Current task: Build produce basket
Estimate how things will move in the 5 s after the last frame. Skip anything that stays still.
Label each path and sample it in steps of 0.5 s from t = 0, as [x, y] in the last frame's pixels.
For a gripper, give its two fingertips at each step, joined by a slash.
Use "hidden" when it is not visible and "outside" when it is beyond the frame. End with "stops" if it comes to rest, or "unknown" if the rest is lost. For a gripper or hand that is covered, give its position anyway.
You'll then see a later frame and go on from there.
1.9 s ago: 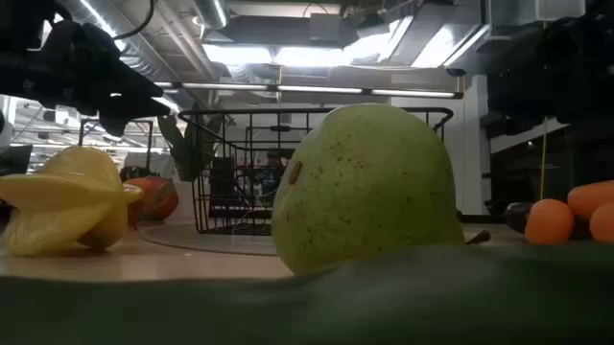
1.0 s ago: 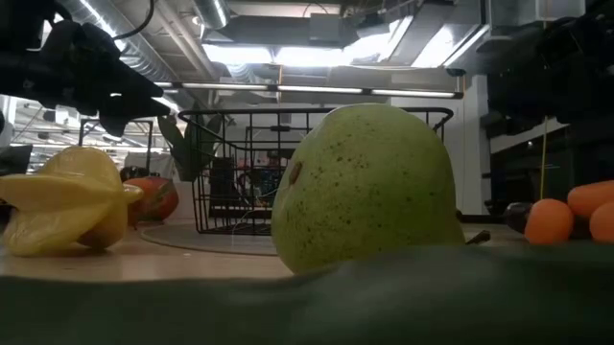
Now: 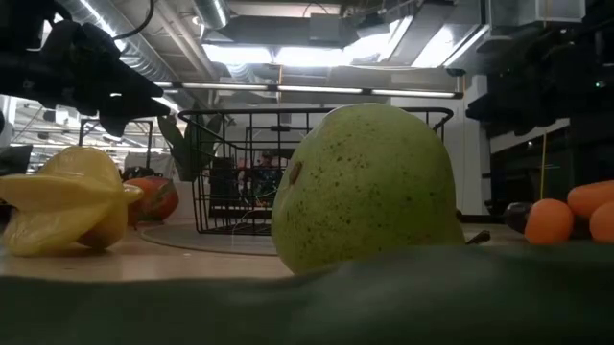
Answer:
robot's left gripper: [169, 108]/[163, 92] [171, 98]/[166, 82] [159, 21]/outside [160, 13]/outside [168, 40]/[159, 15] [169, 51]/[165, 30] [169, 53]/[166, 33] [169, 54]/[166, 33] stops
robot's right gripper: [466, 113]/[464, 118] [468, 64]/[465, 76] outside [488, 27]/[485, 41] [579, 141]/[587, 154] [593, 202]/[601, 207] [596, 255]/[604, 255] [511, 197]/[521, 197] [511, 193]/[525, 191] [511, 218]/[528, 218] [524, 228]/[542, 229]

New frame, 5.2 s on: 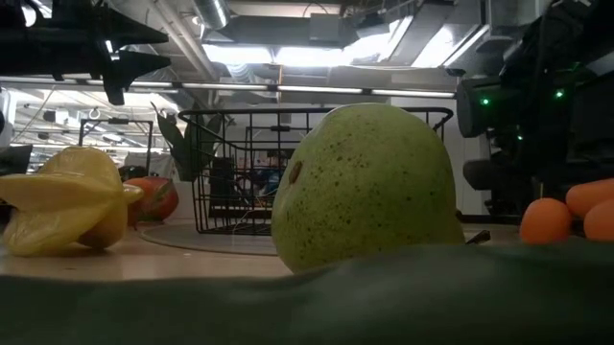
dark purple vegetable: hidden [503, 217] [507, 214] [457, 162] [389, 94] hidden hidden hidden hidden hidden hidden
robot's left gripper: [169, 57]/[167, 37] [169, 57]/[167, 37] [170, 58]/[167, 38] [170, 58]/[167, 38] [170, 58]/[168, 38] [170, 58]/[168, 39] [173, 87]/[171, 66] stops
robot's right gripper: [524, 228]/[541, 228] [519, 233]/[535, 232] [514, 231]/[516, 231] [478, 184]/[479, 184] [370, 70]/[371, 71] [372, 54]/[376, 68] [429, 105]/[438, 104] [436, 129]/[448, 127] [414, 146]/[419, 145] [439, 192]/[436, 189] [437, 217]/[431, 214]

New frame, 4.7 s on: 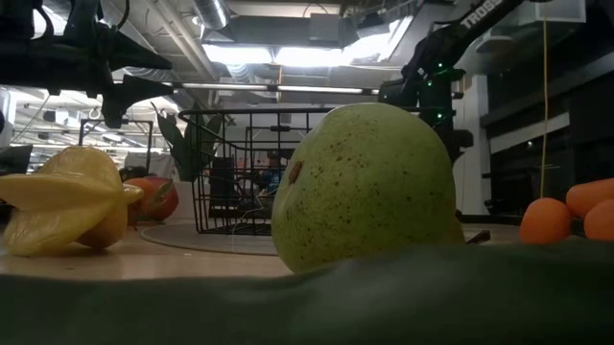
dark beet with thin root: hidden hidden [453, 194] [371, 62] [310, 157] [270, 219] stops
robot's right gripper: [440, 197]/[434, 195] [440, 223]/[435, 220] [437, 180]/[437, 180] [371, 66]/[371, 67] [359, 35]/[357, 50] [362, 85]/[373, 84] [348, 180]/[359, 184] [349, 209]/[358, 211] [353, 228]/[360, 228] [346, 199]/[348, 199] [320, 80]/[321, 82]

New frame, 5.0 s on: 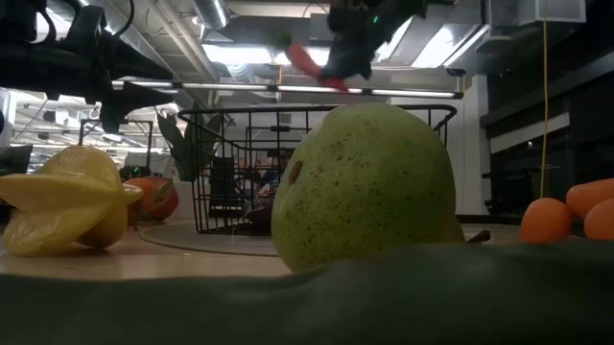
red stalk with green leaves: [308, 63] [313, 47] [271, 196] [273, 198] stops
robot's right gripper: [320, 80]/[321, 82] [343, 68]/[342, 78] [368, 84]/[368, 95] [386, 149]/[385, 152] [388, 155]/[387, 155] [427, 88]/[429, 95] [538, 105]/[538, 112] outside outside outside outside

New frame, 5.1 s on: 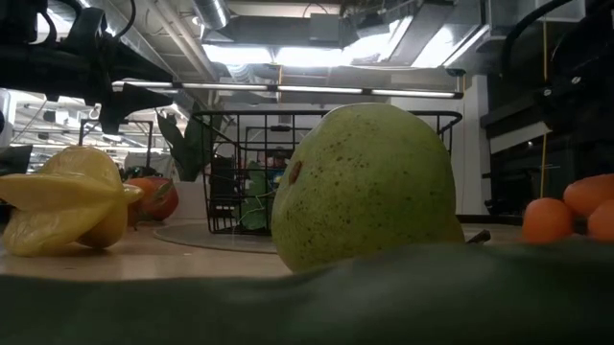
bunch of orange carrots: [579, 211] [488, 128] [396, 45] hidden hidden hidden hidden hidden hidden hidden hidden
robot's left gripper: [172, 97]/[172, 77] [172, 97]/[172, 78] [172, 101]/[172, 82] [172, 101]/[172, 82] [171, 58]/[163, 31] [150, 118]/[150, 107] [163, 144]/[154, 144] [169, 173]/[157, 179] [174, 191]/[163, 201] [175, 192]/[164, 202] [167, 193]/[161, 199]
robot's right gripper: outside [554, 84]/[554, 84] [404, 16]/[404, 16] [372, 42]/[375, 43] [440, 69]/[444, 67] [458, 100]/[463, 95] [471, 122]/[477, 115] stops

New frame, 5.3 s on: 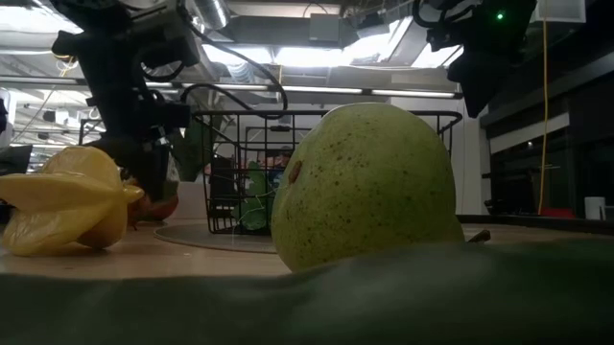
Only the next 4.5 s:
single carrot with leaves: [137, 201] [198, 149] [258, 116] [287, 169] [290, 175] stops
robot's left gripper: [166, 195]/[165, 195] [190, 101]/[190, 101] [266, 27]/[266, 27] [275, 37]/[276, 40] [169, 78]/[171, 80] [155, 126]/[155, 131] [163, 160]/[164, 166] [157, 179]/[158, 185] [164, 174]/[164, 181] [168, 179]/[167, 189]
robot's right gripper: [471, 121]/[476, 115] [471, 121]/[476, 115] [471, 121]/[476, 115] [471, 122]/[476, 116] [469, 124]/[475, 118] [468, 124]/[473, 118] [462, 124]/[468, 119] [459, 123]/[465, 118] stops

